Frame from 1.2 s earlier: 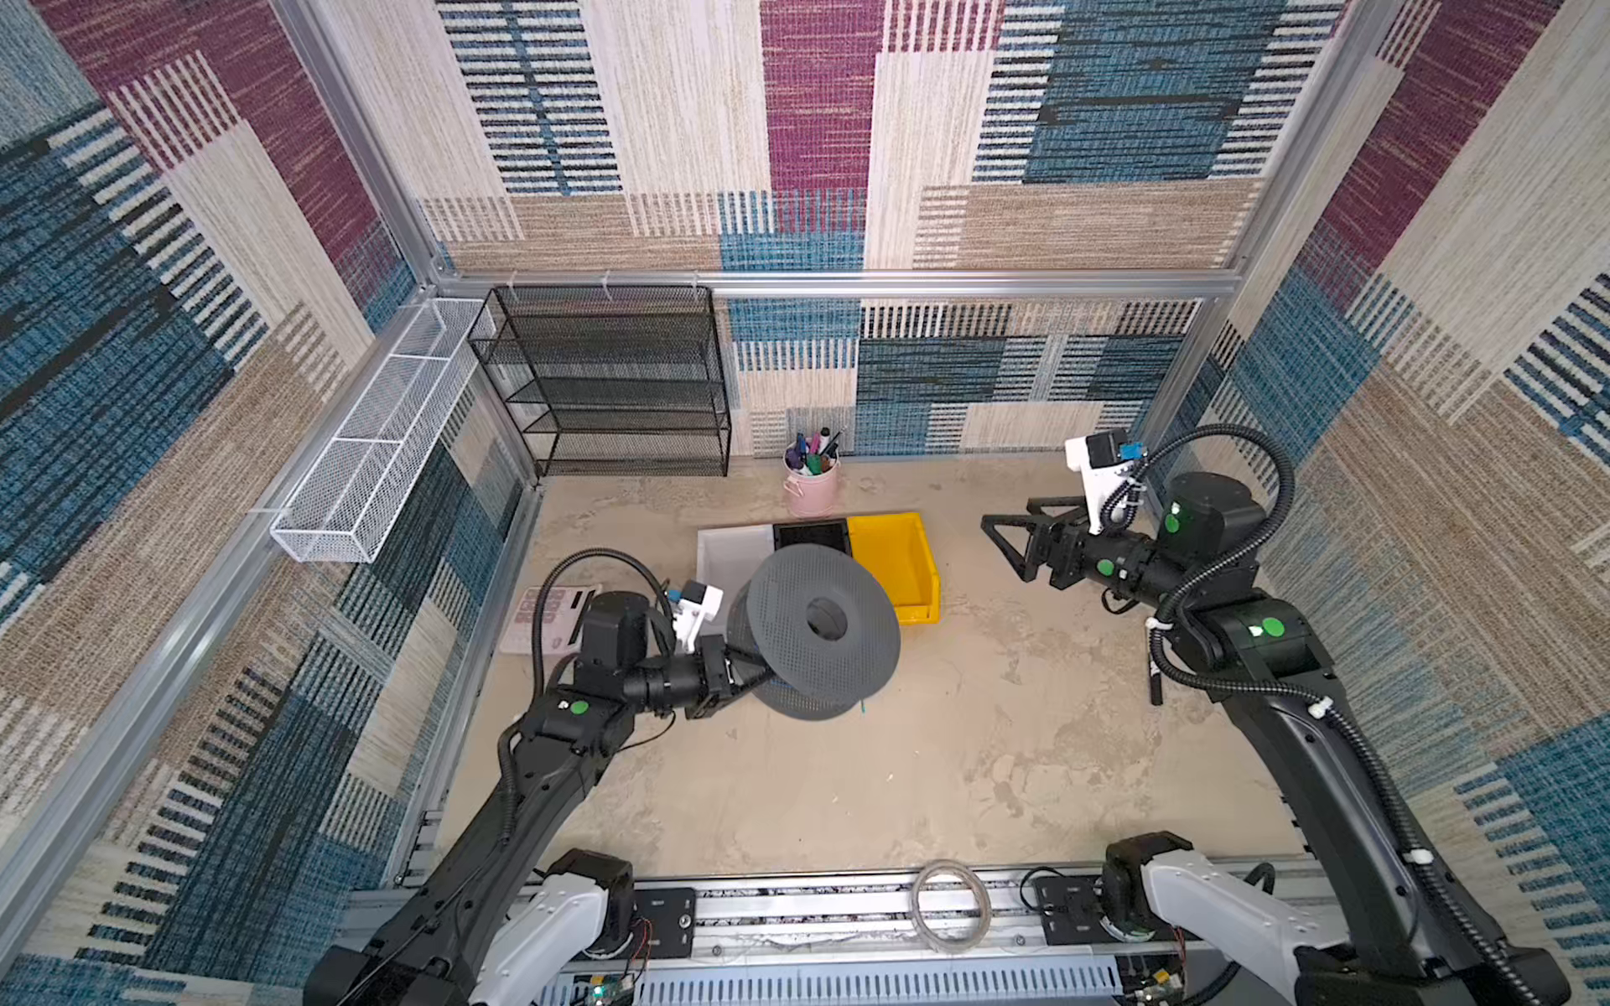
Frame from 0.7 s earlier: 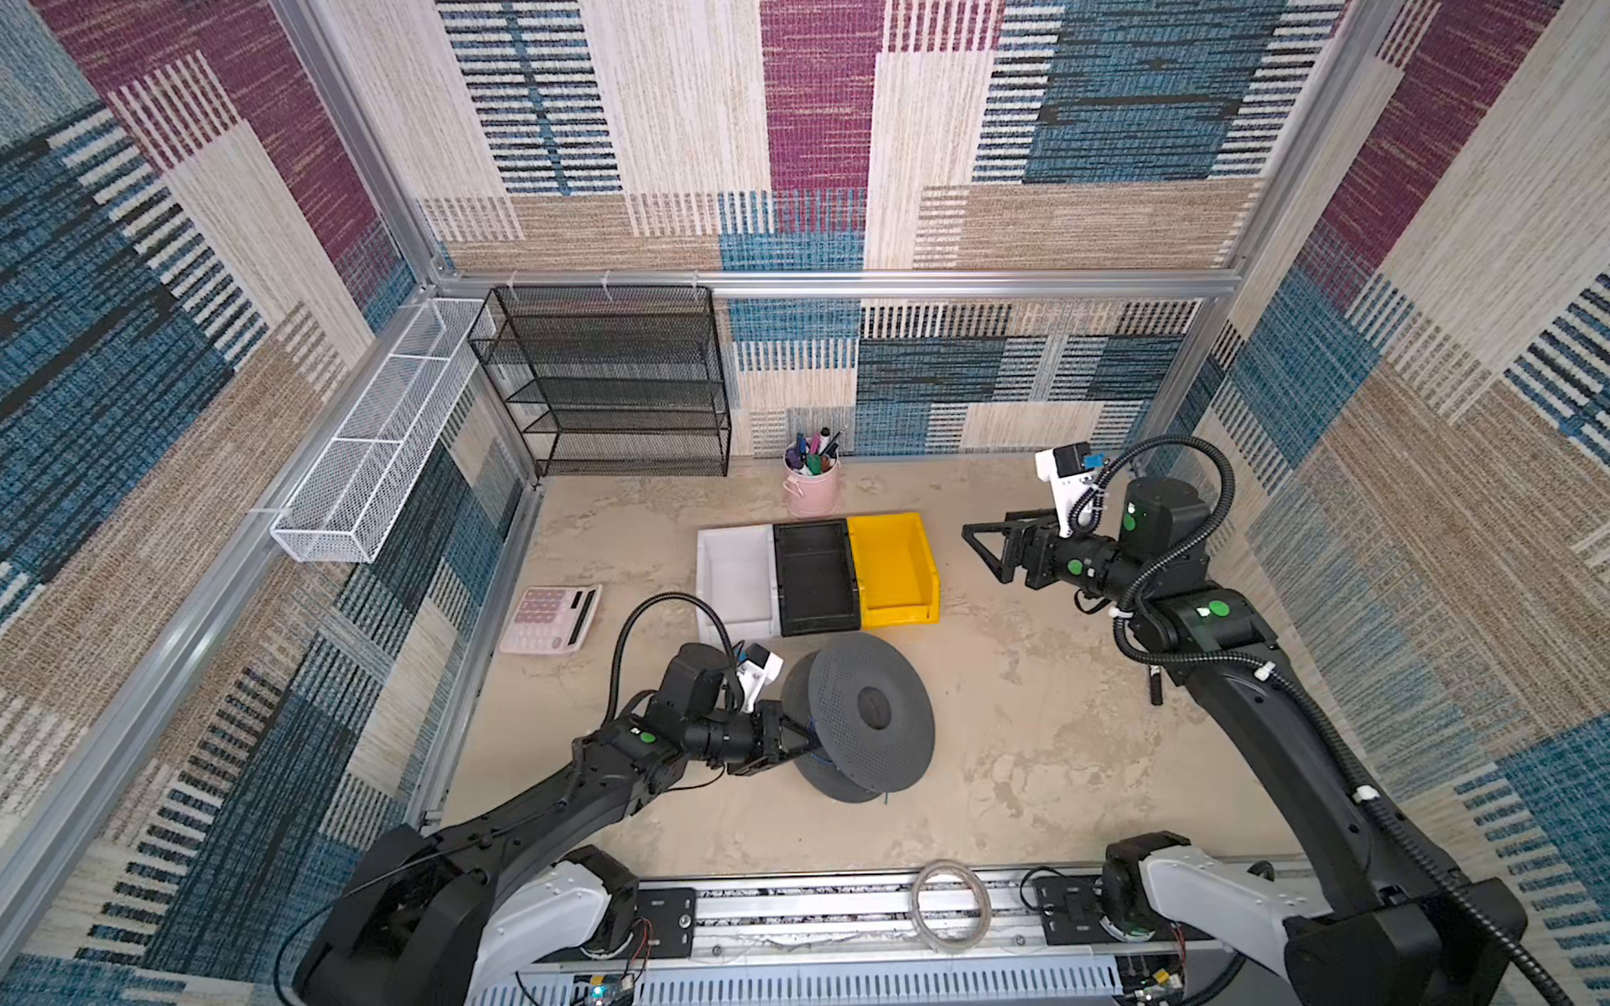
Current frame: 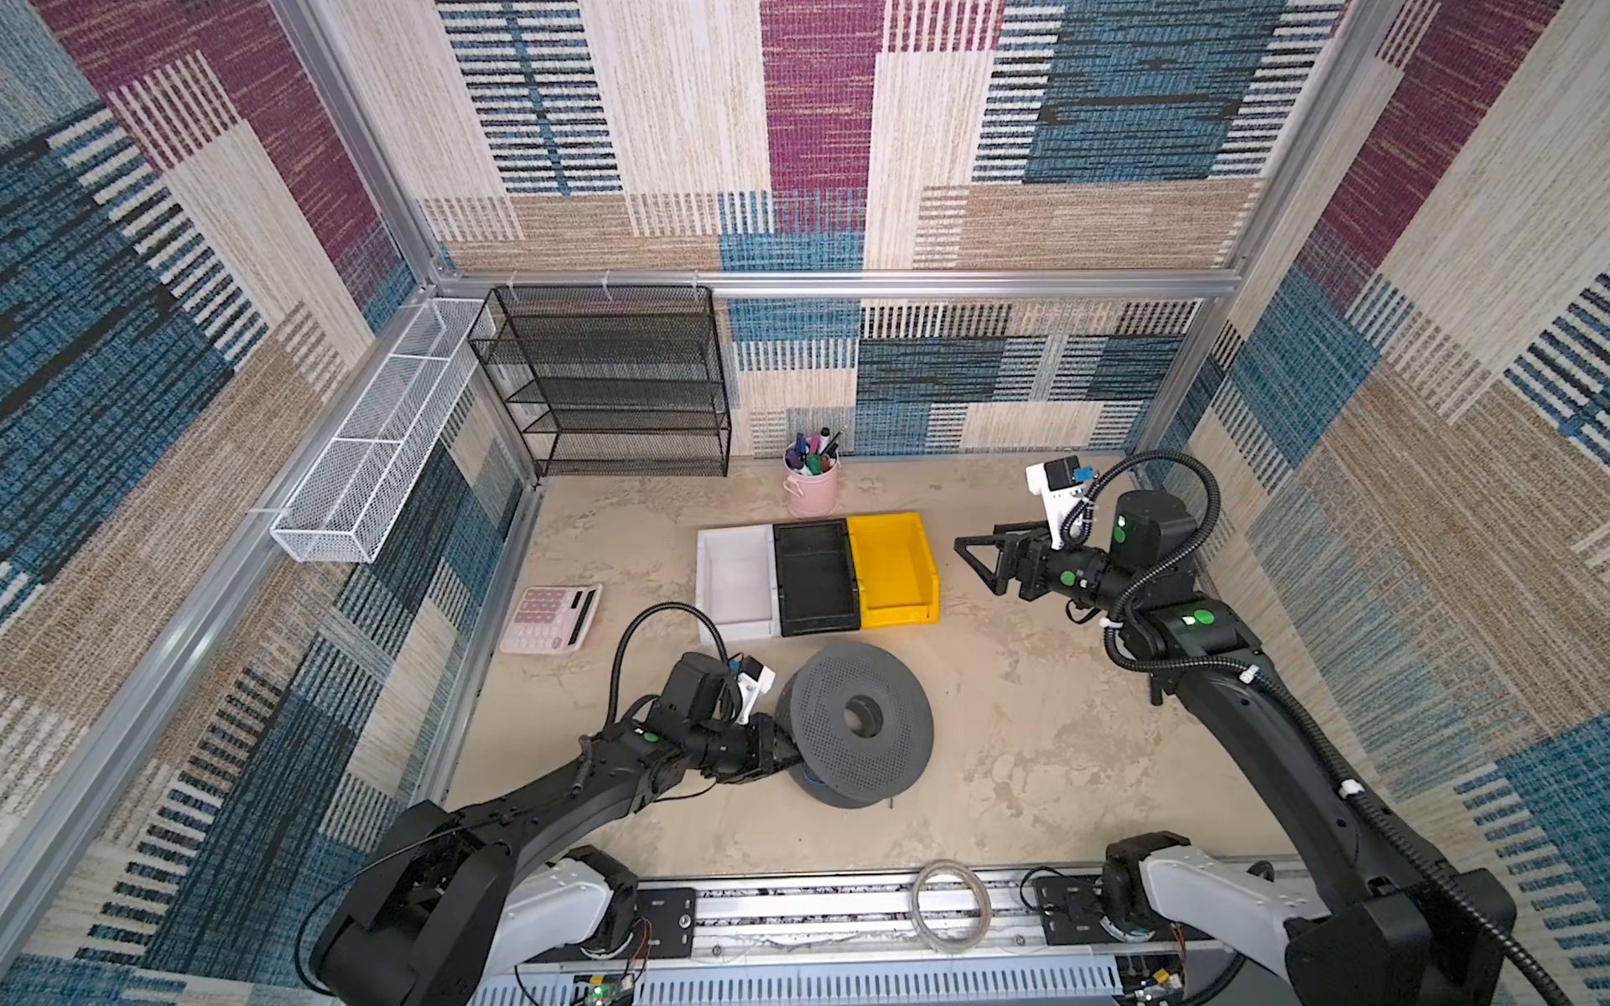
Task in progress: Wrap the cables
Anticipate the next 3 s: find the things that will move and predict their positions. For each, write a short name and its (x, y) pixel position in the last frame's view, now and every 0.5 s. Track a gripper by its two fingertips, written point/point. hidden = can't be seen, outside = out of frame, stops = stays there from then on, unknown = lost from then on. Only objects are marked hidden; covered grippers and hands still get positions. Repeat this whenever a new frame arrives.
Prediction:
robot's left gripper: (800, 758)/(808, 756) (753, 770)/(793, 758) (665, 643)/(734, 627) (600, 631)/(669, 623) (598, 618)/(663, 613) stops
robot's right gripper: (957, 543)/(993, 531) (958, 546)/(995, 533) (985, 493)/(1046, 480) (1046, 537)/(1119, 533) (1059, 596)/(1126, 603) (1038, 587)/(1101, 587) (1032, 584)/(1095, 581)

